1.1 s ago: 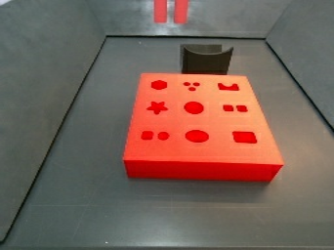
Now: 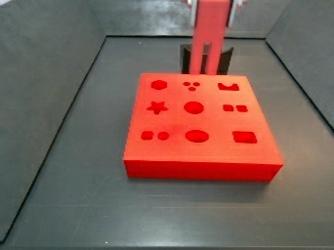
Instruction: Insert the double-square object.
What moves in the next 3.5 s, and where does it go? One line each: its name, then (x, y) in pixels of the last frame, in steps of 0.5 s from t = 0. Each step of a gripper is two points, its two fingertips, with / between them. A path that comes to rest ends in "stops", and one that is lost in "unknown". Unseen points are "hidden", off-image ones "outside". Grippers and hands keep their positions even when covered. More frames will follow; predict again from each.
red double-square peg: (209, 34) (223, 50) (237, 66) (245, 77) (246, 81) (246, 85) (240, 97) (235, 105)
robot gripper: (193, 27)/(229, 28) (209, 43)/(242, 43) (224, 60)/(256, 59) (233, 72)/(263, 70) (234, 76)/(263, 75) (234, 80)/(263, 80) (229, 93)/(257, 93) (225, 102)/(252, 102)

